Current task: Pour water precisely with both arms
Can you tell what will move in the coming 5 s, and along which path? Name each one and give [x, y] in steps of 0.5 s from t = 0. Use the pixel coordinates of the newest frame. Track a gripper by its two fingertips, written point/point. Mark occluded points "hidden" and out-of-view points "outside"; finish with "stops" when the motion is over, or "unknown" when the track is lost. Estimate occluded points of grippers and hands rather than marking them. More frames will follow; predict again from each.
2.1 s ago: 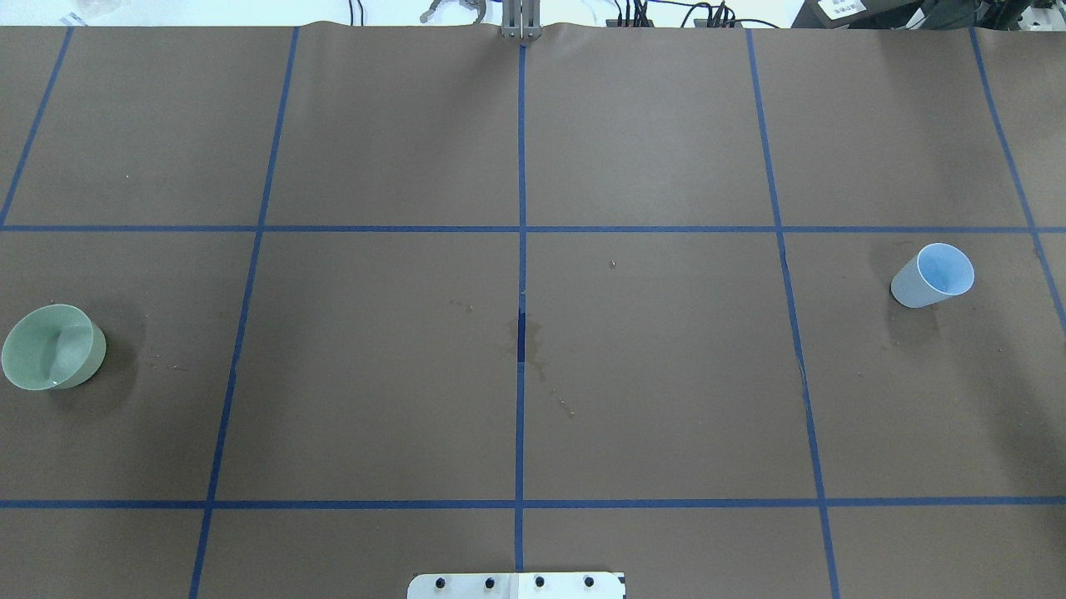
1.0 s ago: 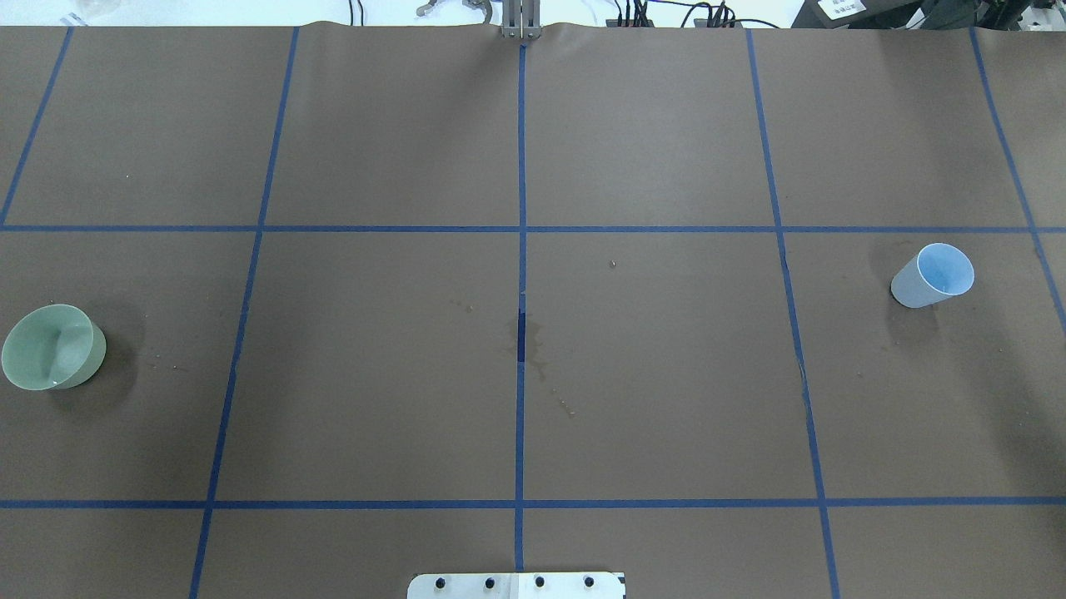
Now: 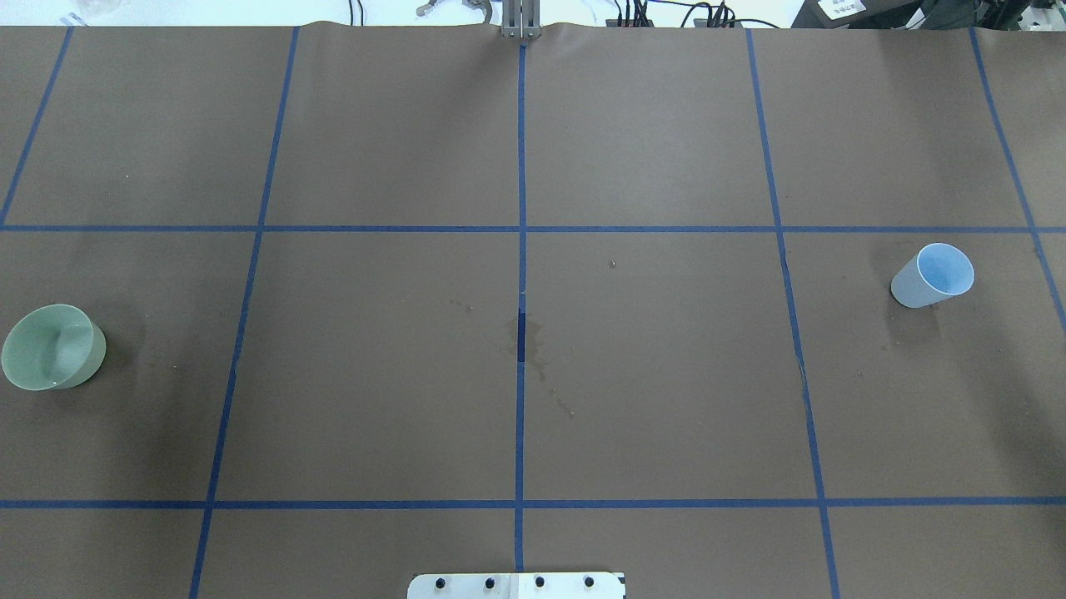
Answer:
light green bowl: [53, 348] [58, 348] [62, 348] [66, 348] [160, 295] [346, 282] [491, 309] [528, 327] stops
robot's left gripper: outside outside/[8, 320] outside/[42, 333] [35, 340]/[49, 342] [121, 295]/[123, 295] [315, 280]/[317, 279] [471, 320]/[472, 320] [489, 337]/[491, 336] [486, 339]/[494, 338] [469, 325]/[514, 319] [433, 296]/[494, 284]
robot's right gripper: outside outside outside outside outside outside outside outside outside outside [1048, 300]/outside

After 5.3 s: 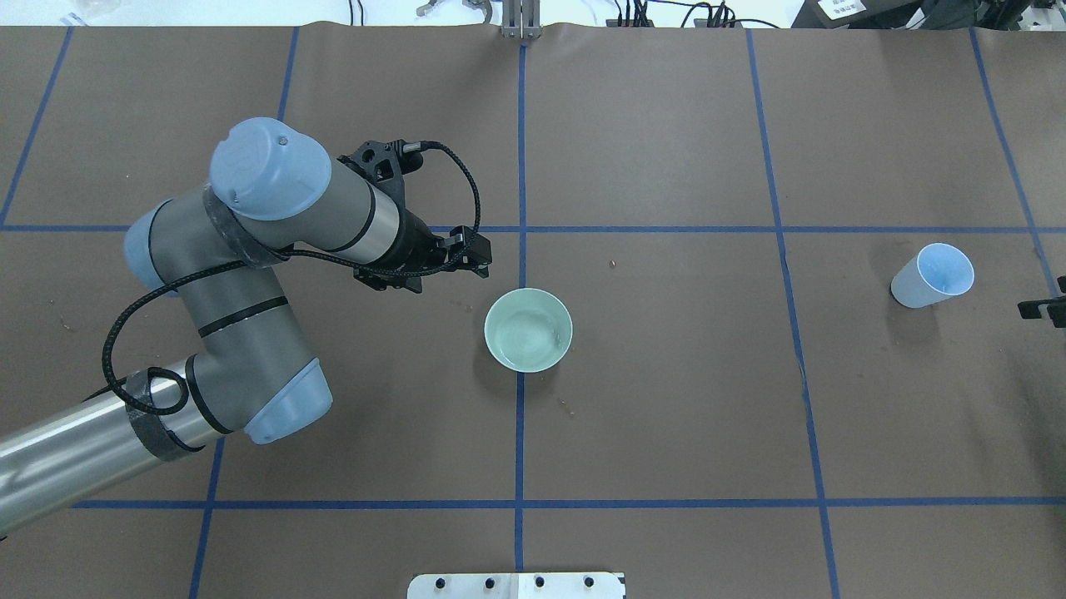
robot's left gripper: [422, 284]/[482, 271] [413, 268]/[473, 254] [408, 261]/[468, 245] [405, 260]/[466, 245] [405, 260]/[465, 245] [400, 257]/[461, 242] [397, 255]/[457, 239] stops
robot's right gripper: [1023, 311]/[1060, 287] [982, 325]/[1021, 298] [966, 331]/[1007, 301] [960, 328]/[1002, 300] [943, 326]/[983, 298] [921, 319]/[960, 290] [918, 317]/[958, 287] [919, 315]/[958, 286] [916, 309]/[955, 280] [907, 302]/[947, 274] [905, 298]/[944, 271]

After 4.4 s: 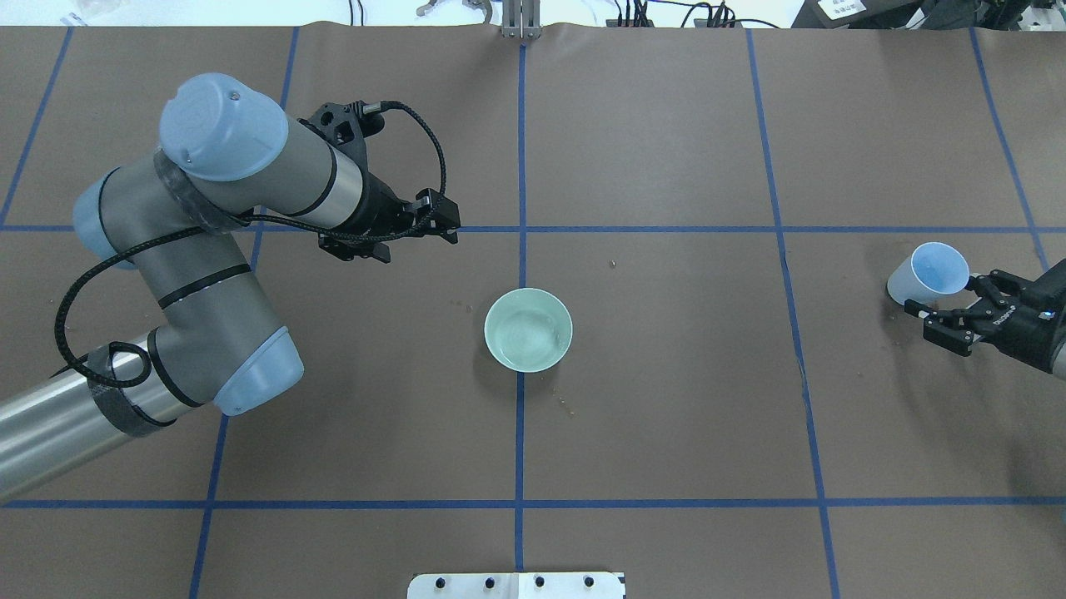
light blue cup: [928, 275] [927, 274] [926, 273] [926, 272] [925, 272] [913, 265] [894, 255] [868, 244] [805, 251] [708, 283] [597, 323]
robot's left gripper: [390, 254]/[451, 237] [390, 254]/[451, 237] [389, 254]/[451, 237] [389, 254]/[450, 237] [389, 254]/[450, 237] [389, 253]/[450, 237] [389, 252]/[450, 236] [379, 251]/[441, 234] [334, 231]/[396, 218] [254, 196]/[316, 189] [205, 175]/[265, 171]
robot's right gripper: [908, 302]/[948, 274] [906, 299]/[945, 272] [902, 293]/[941, 267] [900, 290]/[939, 265] [897, 286]/[934, 262] [894, 282]/[927, 261] [864, 264]/[897, 243] [835, 251]/[867, 230] [784, 258]/[816, 234] [676, 307]/[710, 280] [584, 346]/[622, 315]

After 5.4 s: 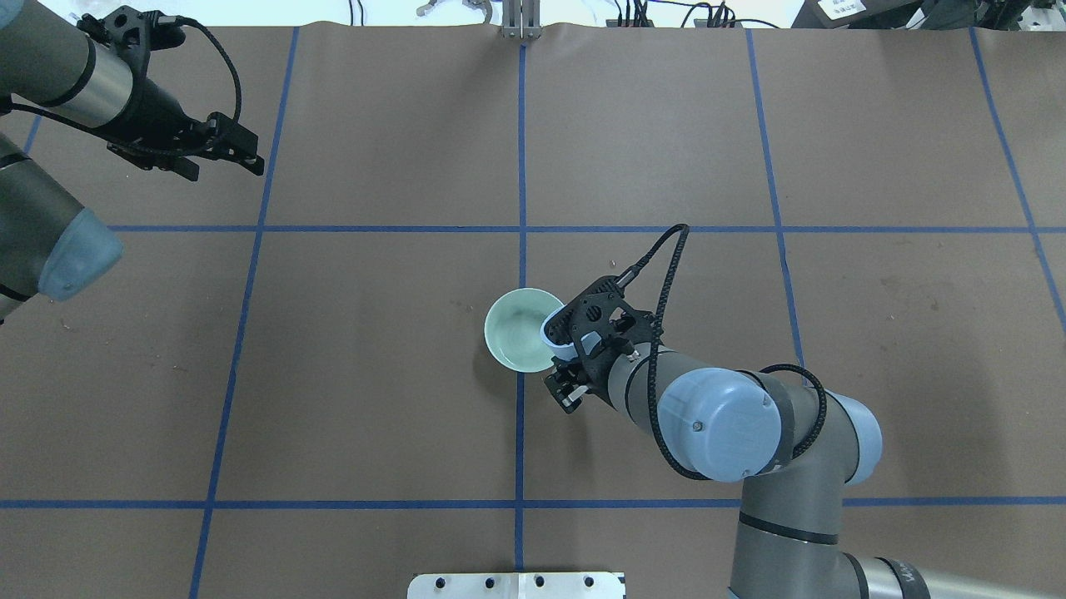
light blue cup: [571, 334] [562, 344] [559, 344] hidden hidden hidden hidden [560, 324] [595, 299] [716, 236] [839, 211]
robot's left gripper: [195, 176]/[255, 171] [159, 178]/[218, 174] [138, 180]/[197, 177] stops
robot's right gripper: [557, 363]/[595, 331] [554, 378]/[591, 343] [555, 374]/[590, 338] [557, 368]/[590, 332] [562, 367]/[594, 329] [569, 366]/[600, 326] [558, 358]/[591, 319] [545, 346]/[582, 313] [586, 302]/[630, 274] [695, 243]/[739, 225] [833, 214]/[874, 201]

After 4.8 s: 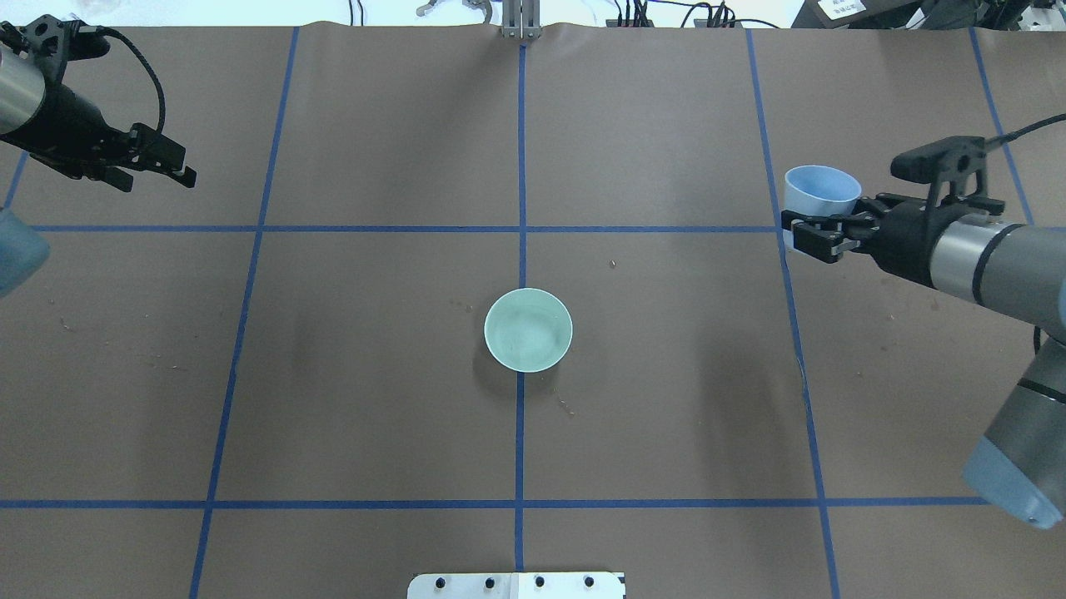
light blue cup: [820, 205] [882, 225] [944, 245] [945, 263] [929, 280] [925, 290] [928, 293] [936, 299] [941, 301] [945, 305] [948, 308]
robot's right gripper: [790, 217]/[833, 202] [903, 227]/[940, 217] [938, 247]/[974, 236] [891, 283]/[926, 265] [891, 293]/[926, 274] [895, 298]/[929, 279] [900, 302]/[933, 282] [906, 307]/[940, 287] [910, 310]/[944, 290] [915, 315]/[949, 294] [917, 319]/[953, 297]

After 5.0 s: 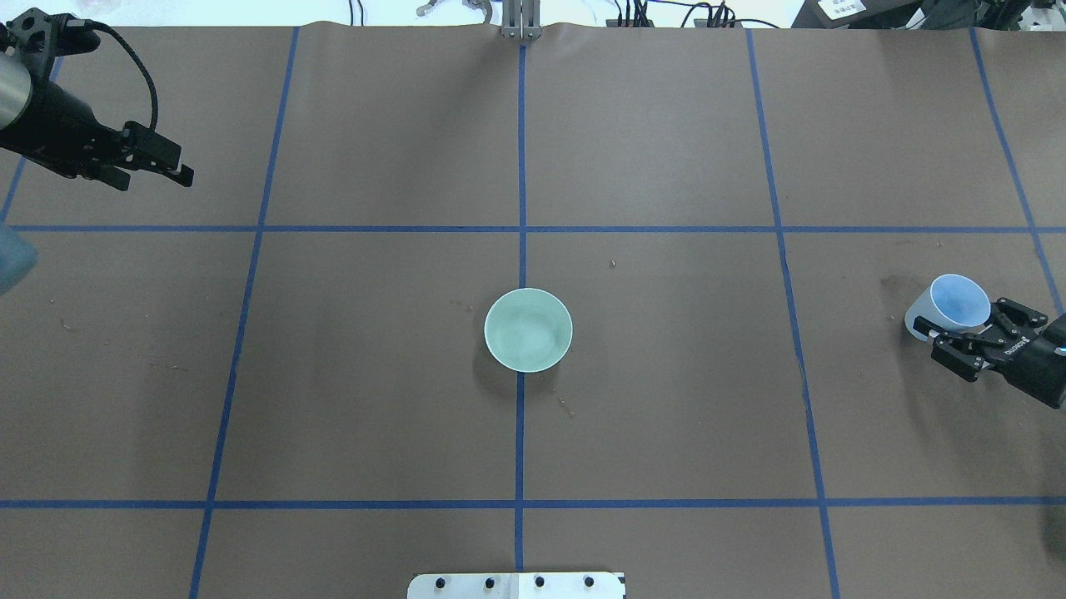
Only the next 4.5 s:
robot's left gripper: [129, 183]/[189, 180] [130, 183]/[189, 180] [128, 183]/[188, 180] [125, 184]/[187, 180] [125, 185]/[187, 181] [156, 199]/[219, 191] [307, 265]/[371, 255] [402, 294]/[464, 286] [441, 331]/[502, 326] [461, 346]/[514, 342]
robot's right gripper: [917, 319]/[953, 296] [923, 323]/[961, 299] [934, 330]/[977, 302] [944, 340]/[986, 311] [999, 380]/[1037, 346] [1057, 401]/outside outside outside outside outside

